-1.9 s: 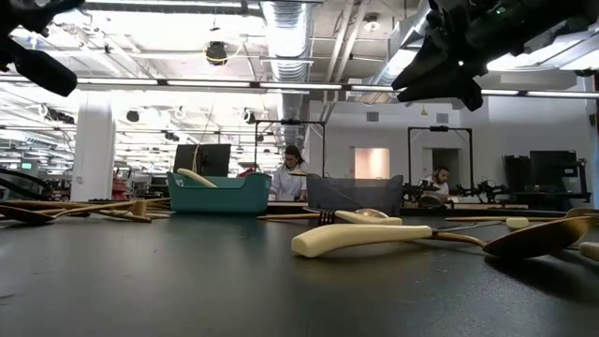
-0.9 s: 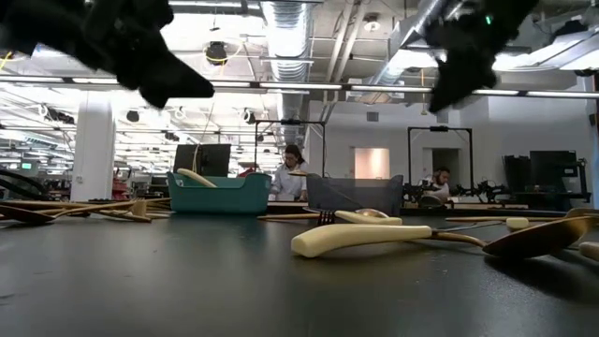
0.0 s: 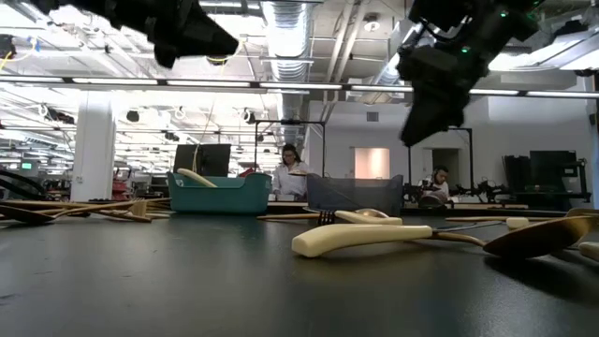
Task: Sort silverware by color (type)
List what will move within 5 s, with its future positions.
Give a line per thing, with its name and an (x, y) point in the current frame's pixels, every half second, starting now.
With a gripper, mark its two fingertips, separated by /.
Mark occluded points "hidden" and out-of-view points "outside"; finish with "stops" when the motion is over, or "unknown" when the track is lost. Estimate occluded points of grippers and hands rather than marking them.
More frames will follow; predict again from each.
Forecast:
gold fork: (530, 216) (530, 216) (530, 216) (530, 216) (530, 216) (532, 216) (533, 216) (533, 216) (506, 201) (424, 148) (318, 92)
left gripper: (238, 43)/(232, 52) (226, 59)/(220, 68) (200, 89)/(193, 96) (206, 104)/(197, 111) (213, 117)/(203, 123) (212, 119)/(202, 125) (210, 122)/(200, 127) (203, 128)/(193, 134) (207, 126)/(197, 132) (228, 98)/(219, 108) (268, 61)/(261, 77)
right gripper: (401, 138)/(408, 146) (341, 153)/(349, 162) (328, 153)/(337, 161) (421, 178)/(429, 182) (516, 206)/(523, 206) (532, 215)/(539, 215) (537, 219)/(543, 219) (540, 220)/(546, 220) (505, 202)/(511, 202) (416, 147)/(421, 149) (312, 87)/(314, 92)

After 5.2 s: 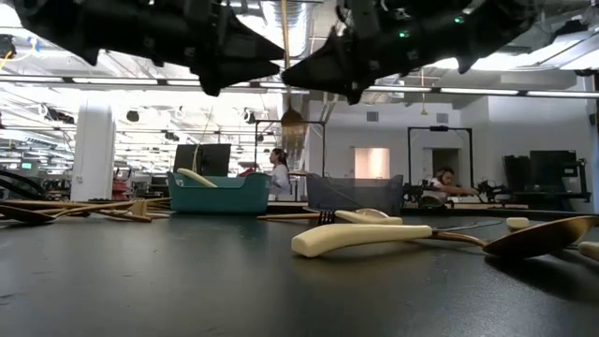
gold fork: (289, 85) (275, 83) (125, 62) hidden hidden hidden hidden hidden hidden hidden hidden
left gripper: (285, 54)/(280, 70) (280, 45)/(277, 53) (121, 38)/(125, 40) outside outside outside outside (187, 138)/(180, 144) (189, 135)/(184, 138) (170, 144)/(161, 147) (168, 146)/(157, 149)
right gripper: (282, 75)/(284, 81) (267, 74)/(270, 81) (268, 85)/(274, 95) (271, 95)/(277, 107) (273, 103)/(279, 115) (283, 115)/(288, 127) (333, 144)/(339, 153) (382, 173)/(390, 178) (395, 172)/(403, 177) (418, 175)/(428, 180) (476, 185)/(486, 188)

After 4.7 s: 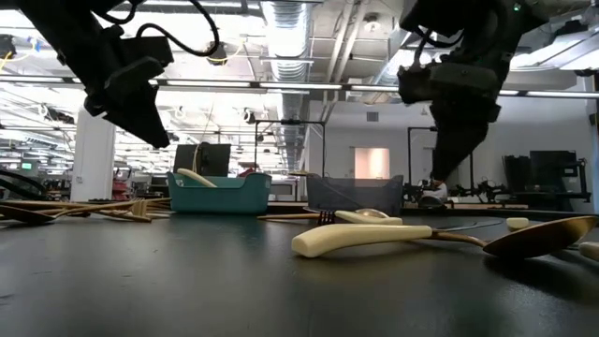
cream-handled knife: (386, 235) (386, 235) (386, 235) (385, 235) (370, 225) (315, 173) (316, 167) (316, 162) (301, 157) (263, 155) (225, 153)
left gripper: (168, 143)/(157, 147) (168, 148)/(157, 152) (152, 162)/(141, 164) (185, 134)/(177, 144) (198, 144)/(189, 152) (241, 89)/(229, 102) (276, 133)/(267, 141) (297, 157)/(292, 161) (286, 152)/(282, 156) (253, 152)/(249, 155) (221, 152)/(217, 153)
right gripper: (431, 177)/(442, 182) (515, 192)/(525, 194) (435, 147)/(455, 139) (412, 204)/(436, 205) (387, 230)/(404, 233) (313, 176)/(318, 183) (307, 168)/(313, 174) (302, 161)/(309, 167) (304, 146)/(312, 154) (311, 118)/(321, 129) (319, 91)/(330, 104)

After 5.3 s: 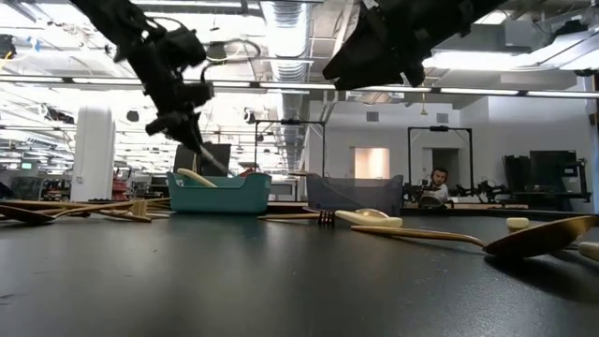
cream-handled knife: (202, 152) (205, 173) (206, 185) stops
gold spoon: (328, 215) (328, 215) (328, 215) (328, 215) (333, 216) (343, 217) (353, 154) (356, 152) (352, 195) stops
left gripper: (201, 153)/(197, 153) (203, 153)/(199, 153) (202, 146)/(196, 147) (196, 131)/(190, 136) (199, 130)/(193, 137) (213, 138)/(206, 144) (215, 120)/(206, 125) (208, 120)/(198, 125) (208, 119)/(197, 124) (197, 105)/(187, 113) (173, 127)/(165, 133)
right gripper: (323, 74)/(336, 89) (367, 109)/(378, 117) (395, 138)/(403, 142) (381, 170)/(388, 174) (357, 204)/(363, 208) (352, 216)/(358, 218) (352, 155)/(356, 158) (357, 154)/(359, 156) (355, 171)/(358, 175) (357, 141)/(362, 147) (350, 121)/(356, 130)

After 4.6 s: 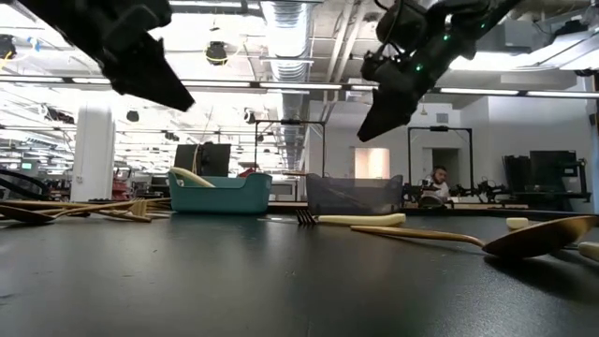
gold spoon: (75, 211) (75, 211) (75, 211) (75, 211) (73, 211) (125, 189) (196, 166) (236, 141) (255, 129) stops
left gripper: (194, 102)/(184, 110) (168, 133)/(160, 139) (141, 164)/(136, 167) (109, 205)/(101, 206) (92, 217)/(86, 218) (135, 195)/(130, 195) (197, 169)/(192, 169) (235, 146)/(229, 149) (253, 134)/(248, 138) stops
right gripper: (358, 135)/(363, 141) (348, 118)/(355, 127) (339, 101)/(346, 113) (341, 107)/(348, 117) (343, 113)/(350, 121) (346, 107)/(353, 116) (355, 106)/(362, 117) (328, 81)/(334, 91) (311, 90)/(315, 96) (303, 114)/(306, 118) (299, 119)/(303, 123)

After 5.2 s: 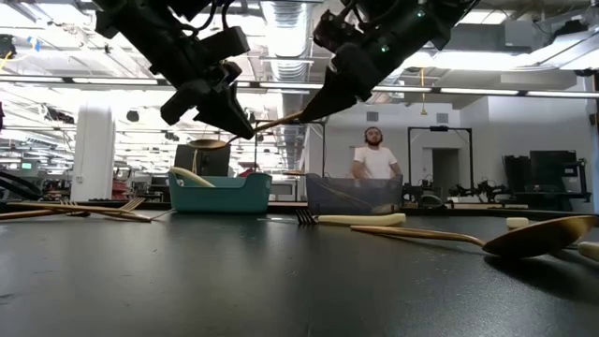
gold spoon: (254, 129) (296, 129) (324, 124) (335, 156) (346, 188) (348, 195) stops
left gripper: (254, 135)/(248, 139) (246, 135)/(241, 139) (223, 148)/(217, 151) (225, 142)/(220, 146) (228, 137)/(222, 141) (241, 145)/(236, 150) (259, 148)/(254, 154) (279, 119)/(275, 124) (287, 107)/(282, 111) (276, 106)/(270, 116) (253, 94)/(247, 106)
right gripper: (299, 118)/(302, 122) (329, 117)/(334, 121) (352, 125)/(355, 129) (349, 135)/(354, 140) (347, 144)/(354, 151) (344, 135)/(351, 144) (351, 129)/(358, 139) (408, 154)/(416, 162) (499, 191)/(518, 191) (502, 205)/(532, 207) (504, 216)/(531, 220)

